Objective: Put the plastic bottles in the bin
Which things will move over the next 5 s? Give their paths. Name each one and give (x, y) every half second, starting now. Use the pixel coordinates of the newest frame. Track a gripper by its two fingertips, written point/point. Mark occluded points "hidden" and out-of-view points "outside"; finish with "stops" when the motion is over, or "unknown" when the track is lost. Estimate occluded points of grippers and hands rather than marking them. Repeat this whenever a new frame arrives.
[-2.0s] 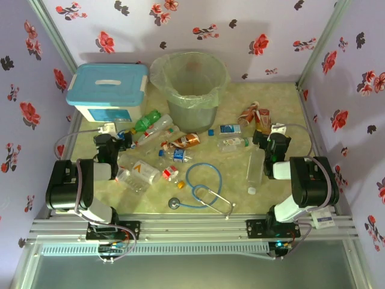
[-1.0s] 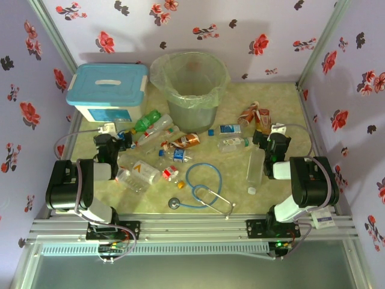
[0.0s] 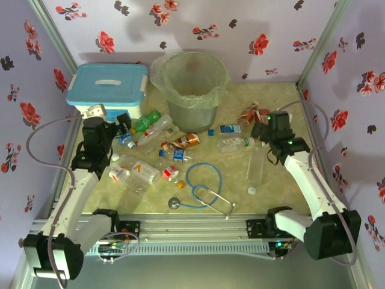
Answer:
tall clear bottle with white cap: (255, 169) (255, 169) (255, 169) (257, 165) (261, 150) (253, 99) (216, 58) (189, 72) (190, 78) hidden hidden
robot's left gripper: (101, 123)/(123, 115) (129, 130)/(148, 122) (133, 129)/(152, 121) (135, 128)/(154, 121) (136, 128)/(154, 120) (137, 131)/(155, 124) (134, 140)/(154, 134) (133, 143)/(153, 137) stops
robot's right gripper: (260, 128)/(282, 136) (246, 170)/(268, 176) (247, 175)/(261, 179) (250, 173)/(262, 177) (254, 161)/(266, 165) (248, 112)/(261, 114) (213, 66)/(225, 65) (186, 83)/(197, 81) (187, 88)/(201, 84) (186, 82)/(202, 79) (215, 58)/(237, 54)

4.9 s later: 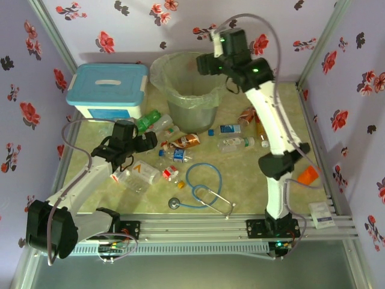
red and gold tea bottle: (263, 126) (263, 126) (264, 126) (264, 126) (262, 119) (256, 92) (250, 65) (224, 63) (198, 68) (196, 80) (195, 93)
robot's left gripper: (132, 143)/(152, 137) (132, 143)/(152, 138) (132, 143)/(152, 138) (132, 144)/(152, 139) (132, 145)/(153, 140) (135, 144)/(155, 140) (136, 143)/(156, 139) (138, 147)/(158, 143) stops
robot's right gripper: (202, 61)/(222, 56) (264, 90)/(286, 94) (257, 122)/(277, 125) (256, 130)/(272, 133) (259, 132)/(271, 134) (268, 111)/(282, 114) (247, 76)/(263, 77) (199, 61)/(212, 59) (192, 78)/(204, 77) (193, 92)/(205, 90) (192, 96)/(208, 92)

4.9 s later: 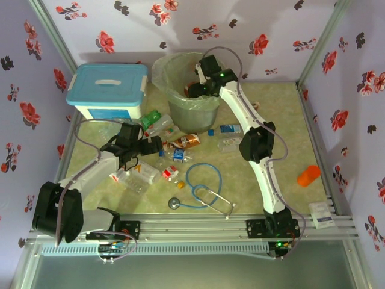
brown coffee bottle with cream cap: (248, 115) (248, 115) (248, 115) (248, 115) (248, 115) (248, 115) (249, 115) (249, 116) (257, 97) (245, 69) (228, 63)
robot's right gripper: (193, 96)/(208, 93) (191, 88)/(209, 84) (211, 64)/(236, 60) (252, 90)/(273, 98) (244, 104)/(261, 114) (241, 110)/(257, 121) (242, 116)/(252, 123) (243, 117)/(252, 122) (249, 102)/(260, 106) (242, 78)/(254, 81) (215, 62)/(226, 63)

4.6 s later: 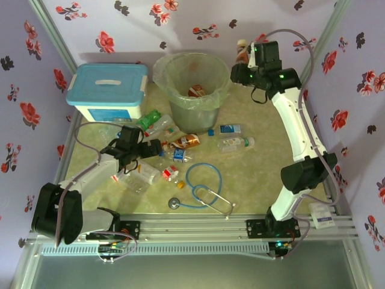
brown coffee bottle with cream cap: (242, 63) (224, 63) (207, 63) (197, 63) hidden hidden hidden hidden hidden hidden hidden
robot's right gripper: (236, 74)/(248, 75) (207, 65)/(218, 66) (197, 73)/(207, 73) (189, 72)/(199, 73) (187, 73)/(199, 74) (184, 75)/(201, 76) (185, 59)/(205, 60) (219, 64)/(241, 67) (246, 102)/(264, 111) (252, 134)/(261, 147) (235, 134)/(243, 150)

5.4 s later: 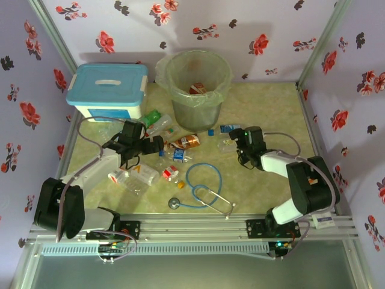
clear bottle with green neck band: (235, 144) (234, 143) (236, 141) (254, 131) (262, 91) (225, 72) (194, 60) (192, 75) (192, 84) hidden hidden
robot's left gripper: (140, 147)/(160, 143) (140, 147)/(160, 143) (140, 147)/(160, 143) (140, 147)/(160, 143) (137, 147)/(157, 143) (126, 149)/(147, 141) (120, 149)/(140, 140) (119, 149)/(139, 140) (116, 153)/(136, 143) (107, 164)/(127, 152) (110, 176)/(129, 162)
robot's right gripper: (232, 135)/(239, 152) (233, 136)/(238, 149) (235, 136)/(240, 148) (249, 126)/(257, 137) (257, 90)/(269, 97) (225, 50)/(240, 52) (188, 63)/(201, 59) (186, 77)/(197, 73) (186, 91)/(198, 85) (185, 92)/(199, 85) (184, 89)/(199, 82)

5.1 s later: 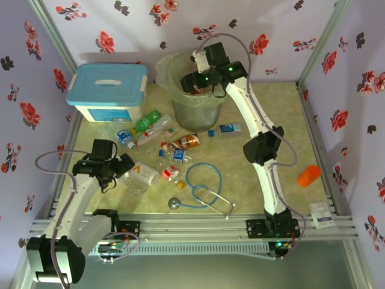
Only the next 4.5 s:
clear bottle with red and white label: (128, 181) (128, 181) (125, 179) (117, 160) (126, 108) (154, 54) (174, 63) (188, 85) (194, 96) (194, 96)
clear bottle with white and orange label: (140, 171) (140, 171) (140, 171) (141, 171) (140, 171) (140, 171) (138, 173) (134, 178) (128, 185) (122, 193)
robot's left gripper: (110, 179)/(128, 164) (116, 188)/(131, 173) (119, 184)/(128, 174) (115, 171)/(123, 162) (121, 116)/(129, 109) (150, 60)/(160, 56) (172, 74)/(184, 72) (172, 81)/(189, 81) (170, 81)/(187, 81) (117, 110)/(140, 103)
robot's right gripper: (184, 85)/(201, 79) (206, 56)/(227, 54) (212, 68)/(233, 67) (229, 64)/(246, 69) (223, 76)/(231, 79) (221, 80)/(226, 83) stops

